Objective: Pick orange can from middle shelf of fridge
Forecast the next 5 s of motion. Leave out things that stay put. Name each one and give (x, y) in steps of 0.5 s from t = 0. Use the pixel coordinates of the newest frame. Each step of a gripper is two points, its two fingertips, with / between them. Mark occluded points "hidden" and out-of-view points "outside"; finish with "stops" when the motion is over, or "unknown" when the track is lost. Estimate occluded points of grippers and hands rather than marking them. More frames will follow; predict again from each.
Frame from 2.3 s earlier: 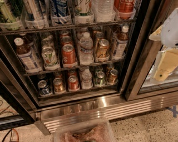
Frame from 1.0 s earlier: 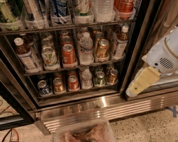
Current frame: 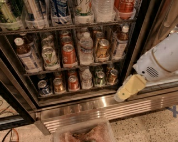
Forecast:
robot gripper with yellow fingers: (116, 99)/(133, 67) (104, 96)/(122, 68) (97, 92)/(114, 67) (96, 91)/(112, 66) (89, 88)/(105, 65) (85, 85)/(101, 64) (83, 82)/(99, 62) (86, 78)/(103, 60) (100, 70)/(115, 54) (99, 69)/(113, 53) (97, 65)/(112, 50)

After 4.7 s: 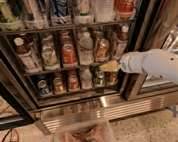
robot gripper with yellow fingers: (99, 69)/(113, 53) (98, 64)/(112, 50) (98, 59)/(114, 48) (98, 58)/(113, 47) (98, 58)/(112, 46) (94, 59)/(109, 47) (90, 60)/(105, 48) (91, 60)/(106, 48) (94, 58)/(107, 46) (95, 56)/(109, 44) (95, 54)/(108, 44)

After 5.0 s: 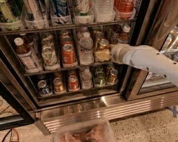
orange can: (102, 50) (102, 50) (103, 49) (103, 49) (103, 49) (104, 49) (104, 49) (104, 49) (105, 48) (104, 47) (105, 52)
robot gripper with yellow fingers: (95, 54)/(108, 44) (96, 53)/(107, 44) (96, 52)/(104, 45) (96, 51)/(103, 46) (96, 51)/(103, 46) (97, 52)/(103, 46) (97, 52)/(103, 46) (97, 51)/(104, 45) (97, 50)/(104, 44) (96, 49)/(103, 44) (97, 53)/(104, 48)

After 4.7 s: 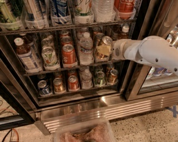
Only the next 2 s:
orange can: (104, 47) (105, 54) (103, 63) (99, 73) (94, 83)
orange can: (99, 43) (100, 46) (101, 48) (102, 49) (102, 50)
orange can: (96, 36) (97, 38) (97, 40) (98, 41) (98, 42)
robot gripper with yellow fingers: (97, 49)/(103, 44) (98, 55)/(104, 50) (95, 63)/(102, 58) (91, 73)/(98, 67) (87, 82)/(93, 77)

